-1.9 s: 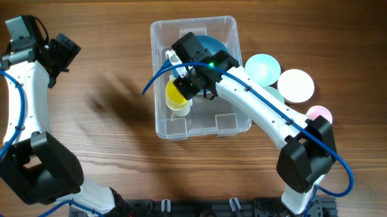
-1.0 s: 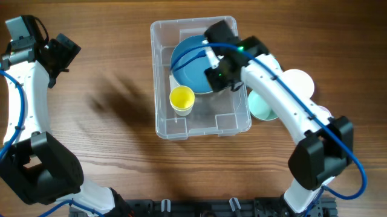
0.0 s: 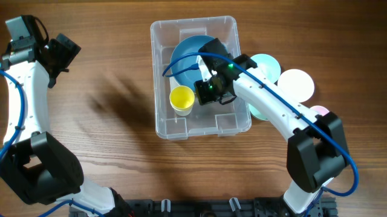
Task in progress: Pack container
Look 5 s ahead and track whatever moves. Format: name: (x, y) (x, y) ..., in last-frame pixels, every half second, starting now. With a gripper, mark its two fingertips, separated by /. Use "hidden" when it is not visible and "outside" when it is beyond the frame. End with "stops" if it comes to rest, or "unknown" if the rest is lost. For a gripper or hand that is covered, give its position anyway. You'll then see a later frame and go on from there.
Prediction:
pink cup: (317, 119) (317, 119) (317, 119) (317, 119) (317, 119) (317, 119) (317, 119) (317, 118) (315, 114) (337, 74) (276, 41)
robot's right gripper: (201, 97)/(201, 97) (196, 97)/(196, 97) (191, 92)/(192, 92) (191, 80)/(195, 79) (241, 56)/(246, 56) (332, 81)/(352, 94) (329, 100)/(347, 117) (321, 112)/(335, 126) (323, 120)/(326, 123) (346, 87)/(347, 87) (288, 33)/(289, 33)

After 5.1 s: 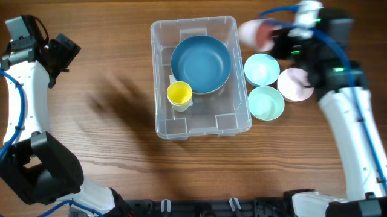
pink cup: (259, 35) (229, 57) (198, 80) (184, 90) (181, 92) stops
pale pink bowl: (296, 84) (296, 84) (296, 84) (296, 84) (296, 84) (296, 84) (296, 84) (296, 84) (296, 83) (298, 74) (301, 59)
robot's right gripper: (262, 36)/(262, 36) (197, 69)/(198, 68) (194, 77)/(194, 77) (192, 82)/(199, 78) (195, 71)/(209, 64) (316, 44)/(338, 50) (310, 68)/(327, 74) (306, 79)/(312, 81) (305, 80)/(312, 82) (312, 82)/(312, 82) (336, 49)/(336, 49)

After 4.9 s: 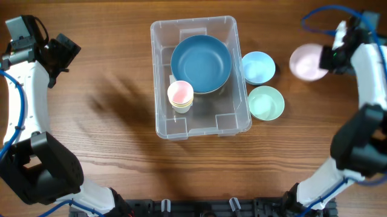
pale pink bowl: (309, 62) (267, 45) (227, 94) (219, 106) stops
light blue bowl: (258, 68) (258, 68) hidden (258, 68) (258, 68) (258, 68) (260, 66) (262, 62) (234, 67) (221, 90) (217, 108)
robot's right gripper: (329, 63)/(329, 63) (279, 47)/(279, 47) (244, 89)/(244, 89) (235, 76)/(250, 71) (283, 44)/(302, 46) (267, 64)/(277, 66) (269, 66)/(269, 66) (294, 58)/(294, 59) (258, 55)/(258, 55) (237, 90)/(238, 90) (226, 91)/(241, 87)

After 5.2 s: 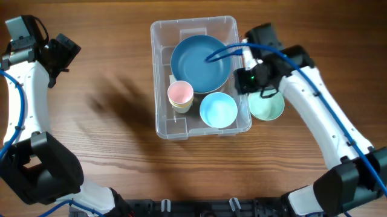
mint green bowl: (266, 103) (266, 103) (266, 103) (267, 97) (259, 80) (235, 60) (219, 96) (219, 106) stops
robot's right gripper: (237, 86)/(253, 83) (281, 80)/(297, 85) (277, 107)/(289, 112) (278, 105)/(278, 105) (297, 63)/(298, 63) (247, 62)/(247, 62) (235, 93)/(235, 93) (227, 92)/(241, 89) (247, 48)/(278, 47) (297, 38)/(328, 46) (297, 38)/(328, 46)

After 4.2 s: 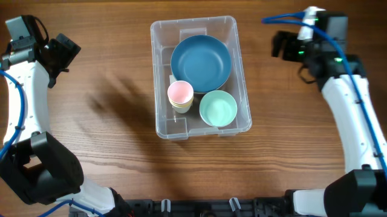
robot's right gripper: (278, 39)/(309, 44) (297, 38)/(328, 46) (297, 38)/(328, 46) (297, 38)/(328, 46) (297, 38)/(328, 46) (297, 38)/(328, 46) (297, 39)/(328, 46) (297, 45)/(329, 53) (341, 60)/outside (334, 119)/(382, 126) (309, 96)/(343, 101)

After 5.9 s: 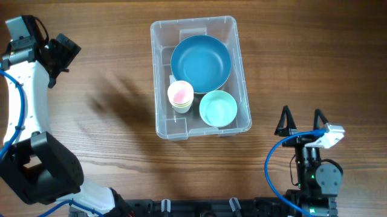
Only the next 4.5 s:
robot's left gripper: (55, 73)/(74, 49) (55, 73)/(74, 49) (55, 73)/(74, 49) (55, 73)/(74, 49) (54, 67)/(73, 43) (58, 62)/(87, 38) (39, 125)/(73, 106) (81, 100)/(107, 94) (97, 109)/(122, 107) (103, 117)/(130, 113)

